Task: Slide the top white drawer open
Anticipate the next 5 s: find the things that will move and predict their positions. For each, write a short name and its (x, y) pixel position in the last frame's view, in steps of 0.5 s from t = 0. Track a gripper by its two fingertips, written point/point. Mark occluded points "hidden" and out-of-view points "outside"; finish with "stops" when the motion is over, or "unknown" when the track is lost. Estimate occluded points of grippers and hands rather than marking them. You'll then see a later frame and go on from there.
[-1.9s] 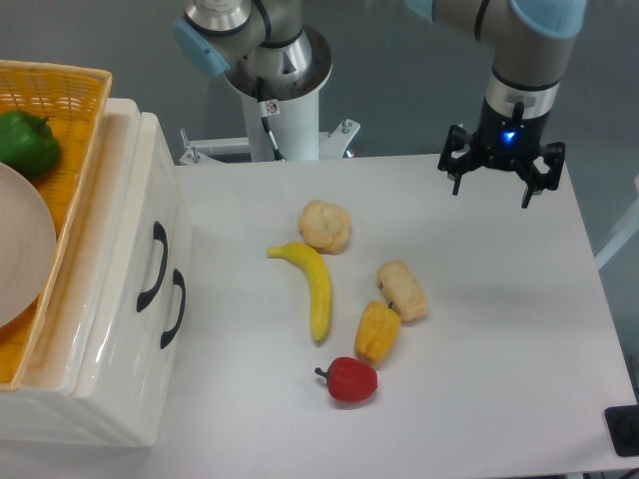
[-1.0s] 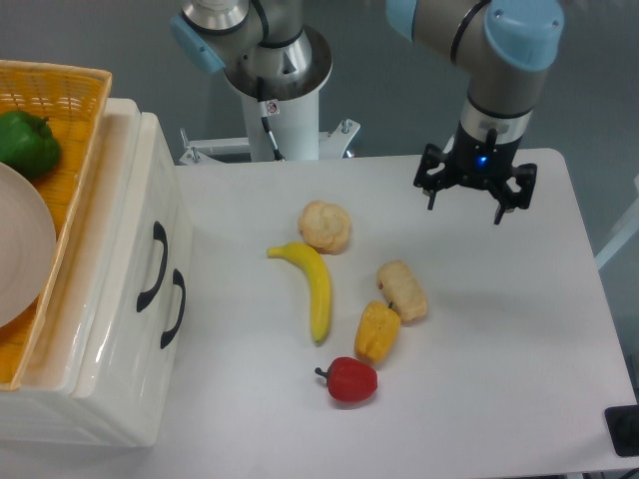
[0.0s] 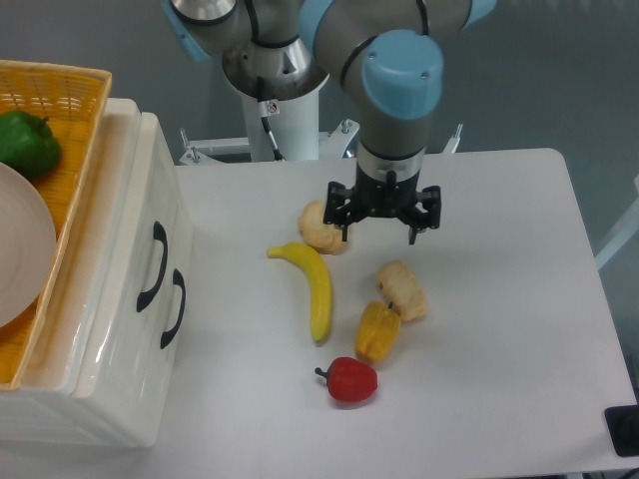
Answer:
gripper: (408, 239)/(346, 235) (369, 250)/(306, 255) (322, 261)/(259, 262) (282, 262)/(219, 261) (253, 270)/(190, 265) (232, 273)/(168, 268) (219, 270)/(156, 264) stops

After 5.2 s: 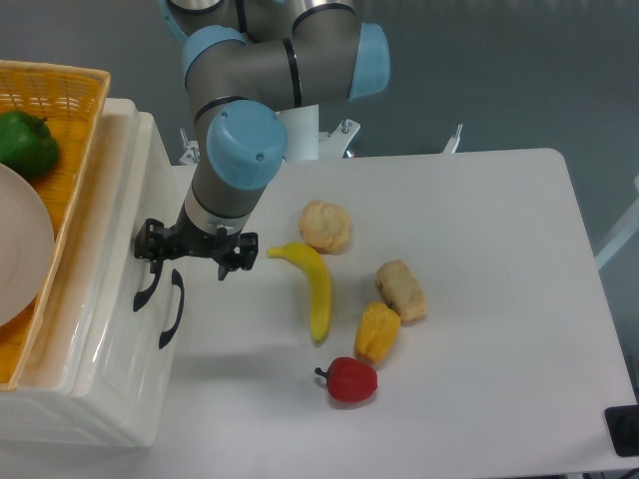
white drawer with black handle: (45, 262) (55, 264) (71, 265) (86, 265) (100, 265) (115, 265) (129, 264) (144, 264) (153, 265) (161, 265) (168, 265)
gripper: (218, 275)/(156, 268) (227, 276)/(165, 270) (245, 277)/(184, 273) (258, 280)/(197, 273) (269, 282)/(208, 273) (287, 281)/(226, 274) (300, 283)/(240, 271) (313, 282)/(254, 271) (325, 280)/(265, 269) (335, 280)/(275, 270) (340, 280)/(281, 271)

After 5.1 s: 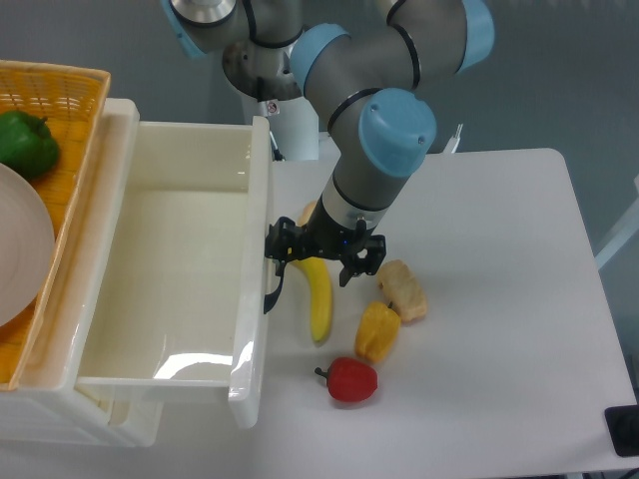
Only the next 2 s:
gripper: (340, 280)/(281, 271) (337, 284)/(279, 274) (340, 283)/(283, 273) (370, 282)/(312, 269) (416, 274)/(355, 258)

